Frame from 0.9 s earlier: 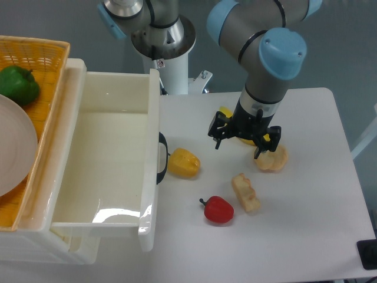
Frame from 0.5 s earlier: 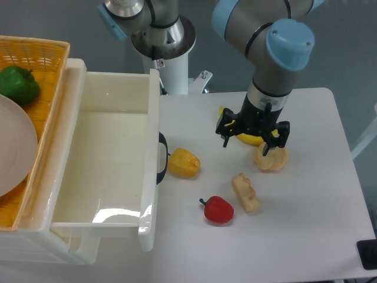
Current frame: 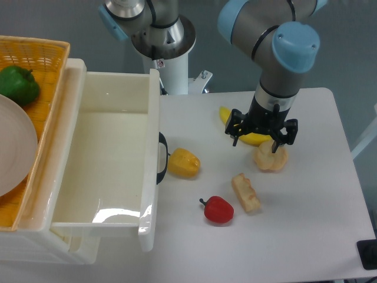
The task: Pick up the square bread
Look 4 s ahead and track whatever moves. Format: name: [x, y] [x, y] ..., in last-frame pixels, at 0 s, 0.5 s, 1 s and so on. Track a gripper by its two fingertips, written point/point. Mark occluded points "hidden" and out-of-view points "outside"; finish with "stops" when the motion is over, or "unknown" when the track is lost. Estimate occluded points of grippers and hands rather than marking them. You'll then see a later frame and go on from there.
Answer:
gripper: [271, 151]/[235, 144] [276, 154]/[242, 149] [278, 161]/[245, 158] [285, 167]/[253, 169] [273, 178]/[243, 181] [262, 185]/[231, 186] [260, 187]/[231, 188] [254, 189]/[236, 190] [249, 187]/[249, 187]

